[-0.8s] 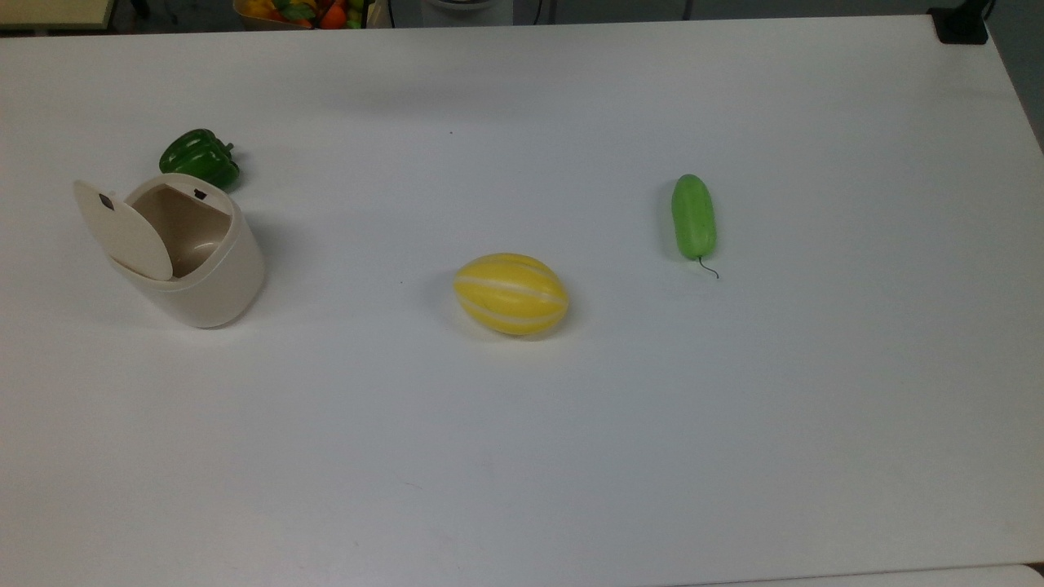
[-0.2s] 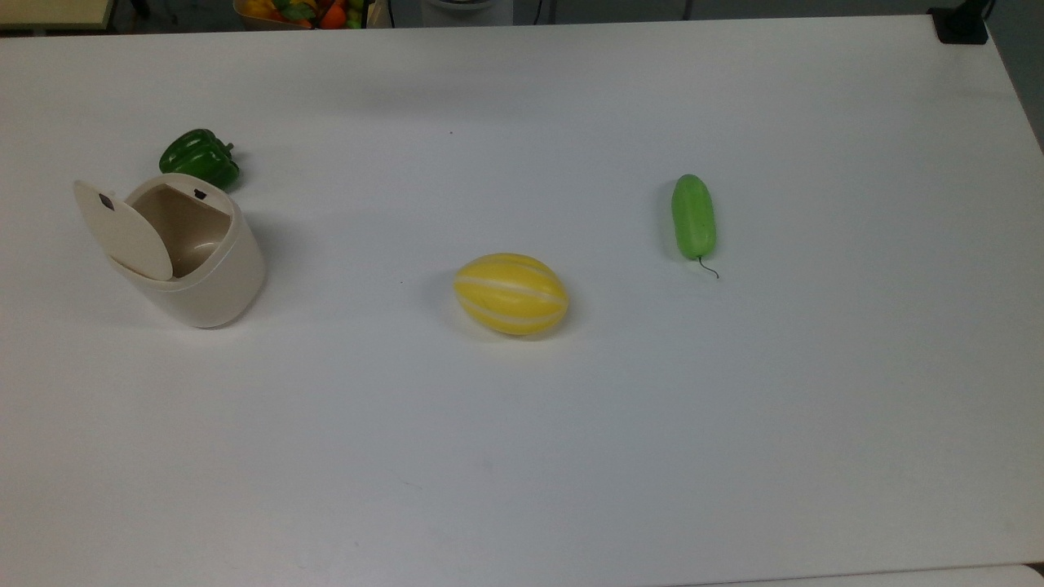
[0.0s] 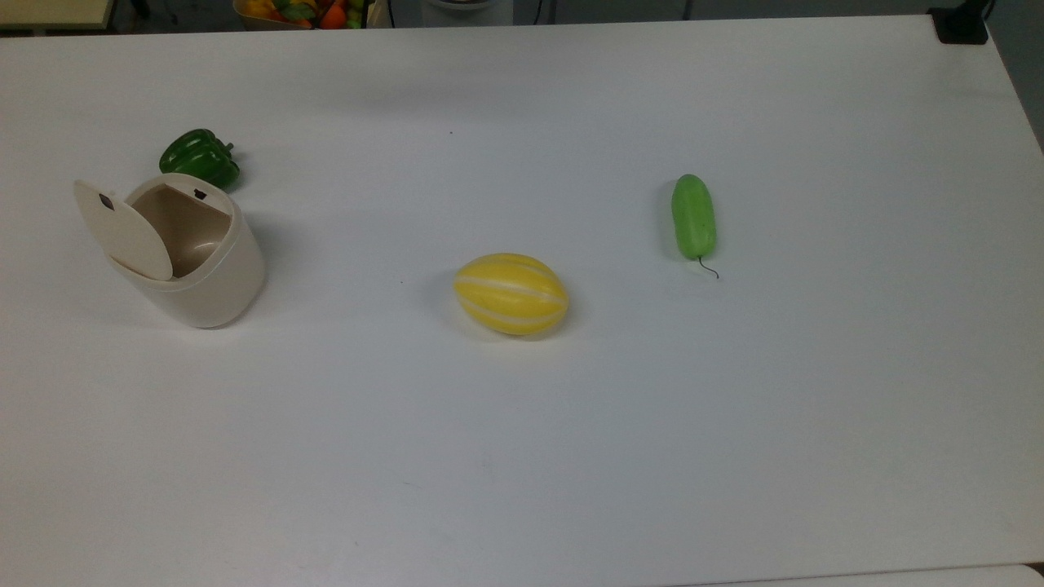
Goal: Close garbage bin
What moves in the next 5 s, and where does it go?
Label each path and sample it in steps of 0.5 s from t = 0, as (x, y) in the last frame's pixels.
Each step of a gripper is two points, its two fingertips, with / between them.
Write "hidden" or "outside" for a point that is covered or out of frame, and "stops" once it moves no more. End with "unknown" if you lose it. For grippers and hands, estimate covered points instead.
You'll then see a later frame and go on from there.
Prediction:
beige garbage bin lid: (124, 232) (124, 232) (124, 232) (124, 232) (126, 232) (141, 227) (164, 225) (173, 227) stops
gripper: outside outside/(267, 4) (165, 69)/(168, 70) (40, 162)/(41, 164) (51, 214)/(52, 215) (123, 202)/(124, 202) (189, 198)/(189, 198) (194, 198)/(194, 198) (181, 168)/(181, 168) (277, 78)/(289, 82) (327, 15)/(404, 27)

